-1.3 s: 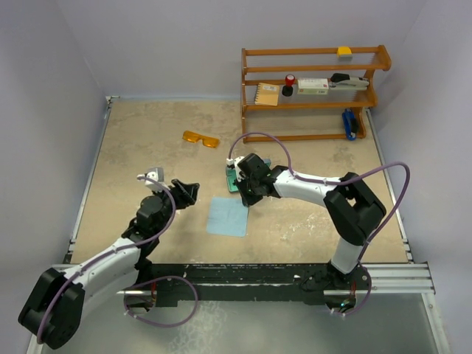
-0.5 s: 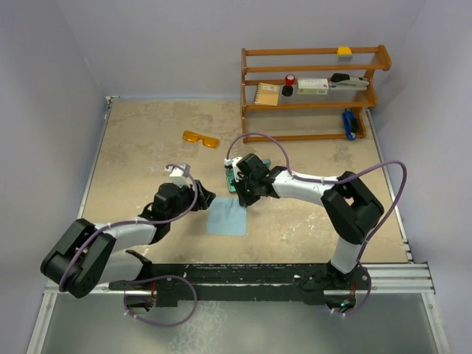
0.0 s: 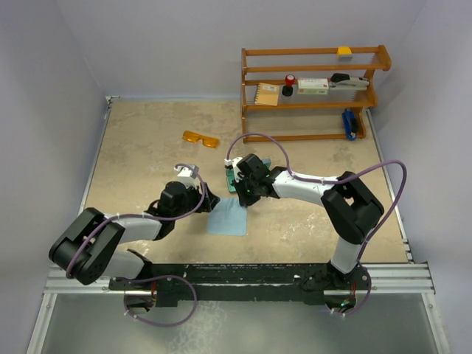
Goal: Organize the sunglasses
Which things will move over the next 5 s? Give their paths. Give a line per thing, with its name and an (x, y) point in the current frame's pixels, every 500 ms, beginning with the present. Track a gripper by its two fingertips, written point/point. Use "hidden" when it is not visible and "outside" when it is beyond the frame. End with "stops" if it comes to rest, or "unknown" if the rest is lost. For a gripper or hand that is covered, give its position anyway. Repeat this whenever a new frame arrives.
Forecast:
robot's left gripper: (207, 197)/(219, 199) (211, 198)/(222, 200) (214, 199)/(223, 200) (214, 199)/(219, 200) (216, 199)/(217, 199) (216, 199)/(216, 199) (215, 195)/(216, 195) (213, 196)/(214, 196) (212, 201)/(212, 201) (211, 206)/(211, 206) (210, 208)/(211, 208)
robot's right gripper: (241, 204)/(241, 204) (242, 204)/(242, 204) (242, 204)/(242, 204) (243, 204)/(243, 204) (243, 205)/(243, 205) (243, 205)/(243, 205) (242, 202)/(242, 202) (240, 206)/(240, 206) (239, 213)/(239, 213) (237, 218)/(237, 218) (238, 222)/(238, 222)

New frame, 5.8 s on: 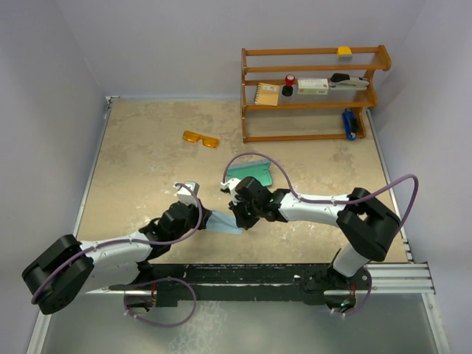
robot's left gripper: (210, 211)/(211, 212) (208, 213)/(209, 213) (213, 203)/(213, 203) (215, 200)/(215, 200) (214, 199)/(215, 199) (213, 195)/(213, 195) (211, 196)/(211, 196) (210, 199)/(211, 199) (210, 201)/(211, 201) (209, 203)/(210, 203) (211, 205)/(211, 205)
robot's right gripper: (237, 225)/(237, 225) (236, 225)/(236, 225) (238, 222)/(238, 222) (239, 208)/(239, 208) (240, 207)/(240, 207) (239, 203)/(239, 203) (238, 203)/(238, 203) (239, 207)/(239, 207) (239, 212)/(239, 212) (238, 216)/(238, 216) (239, 219)/(239, 219)

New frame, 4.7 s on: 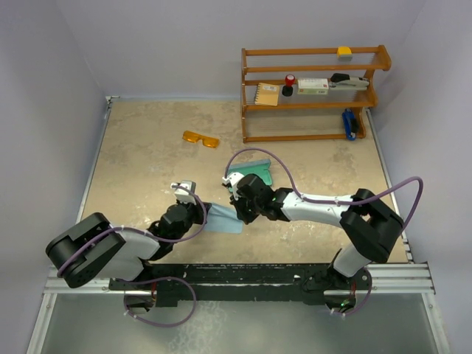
robot's left gripper: (210, 203)/(210, 203) (210, 206)/(211, 206) (209, 207)/(209, 207) (209, 210)/(209, 210) (209, 212)/(209, 212) (208, 214)/(209, 214) (207, 213)/(210, 214) (209, 217)/(211, 217) (207, 221)/(209, 222) stops
robot's right gripper: (238, 217)/(238, 217) (239, 219)/(239, 219) (238, 221)/(238, 221) (237, 222)/(237, 222) (237, 223)/(237, 223) (237, 224)/(237, 224) (236, 226)/(236, 226) (236, 227)/(236, 227) (235, 229)/(235, 229) stops

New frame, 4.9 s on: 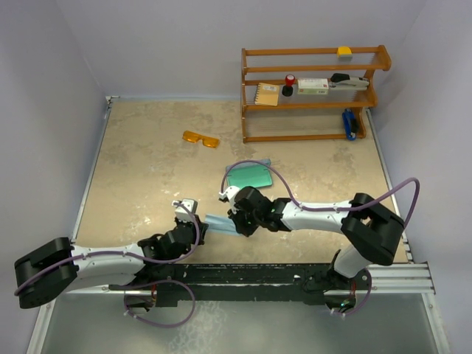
robot's right gripper: (237, 231)/(237, 231) (233, 233)/(234, 232) (236, 238)/(237, 237) (236, 238)/(237, 237) (237, 236)/(238, 235) (239, 237)/(240, 237) (240, 235)/(241, 234) (239, 235)/(240, 235) (238, 238)/(241, 237) (246, 231)/(249, 230) (244, 234)/(248, 233)

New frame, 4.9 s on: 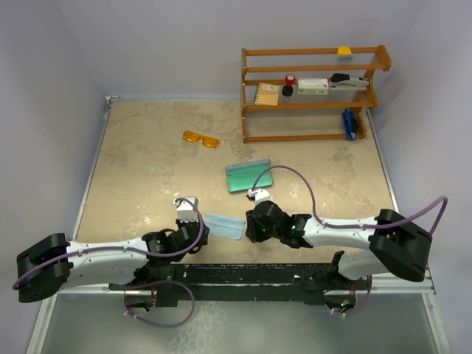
light blue cleaning cloth: (224, 226) (224, 226) (224, 226) (224, 226) (225, 226) (225, 226) (226, 226) (226, 226) (226, 226) (229, 225) (238, 219)
robot's left gripper: (204, 228)/(208, 228) (200, 227)/(207, 227) (202, 226)/(208, 227) (204, 226)/(209, 226) (209, 227)/(209, 227) (214, 227)/(215, 227) (216, 227)/(216, 227) (217, 228)/(218, 228) (217, 228)/(218, 228) (220, 227)/(221, 227) (230, 218)/(231, 219)
robot's right gripper: (246, 234)/(250, 232) (241, 234)/(245, 232) (240, 235)/(244, 233) (241, 235)/(245, 233) (240, 235)/(244, 233) (242, 236)/(246, 234) (242, 234)/(246, 232) (244, 233)/(248, 232) (243, 233)/(243, 233) (246, 234)/(246, 234) (250, 219)/(250, 219)

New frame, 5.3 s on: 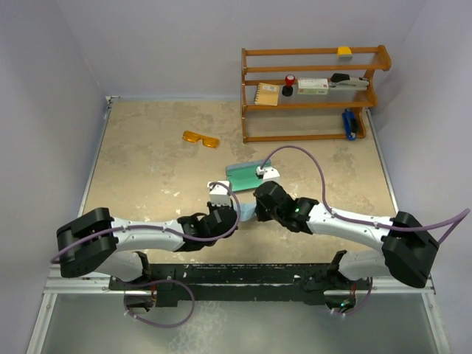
light blue cleaning cloth: (243, 212) (246, 197) (245, 186) (247, 180) (248, 177) (249, 175) (249, 173) (249, 171) (249, 176) (249, 181) (249, 181)
robot's left gripper: (235, 212)/(236, 212) (232, 199)/(233, 199) (228, 189)/(229, 189) (232, 181)/(233, 181) (233, 177)/(234, 177) (234, 176)/(234, 176) (234, 173)/(235, 173) (235, 172)/(236, 172) (235, 177)/(236, 177) (236, 180)/(237, 180) (236, 183)/(237, 183)
robot's right gripper: (256, 210)/(256, 210) (256, 194)/(256, 194) (255, 185)/(255, 185) (257, 179)/(257, 179) (258, 175)/(258, 175) (258, 171)/(258, 171) (256, 168)/(256, 168) (255, 166)/(255, 166) (257, 174)/(257, 174) (259, 179)/(259, 179) (260, 180)/(260, 180)

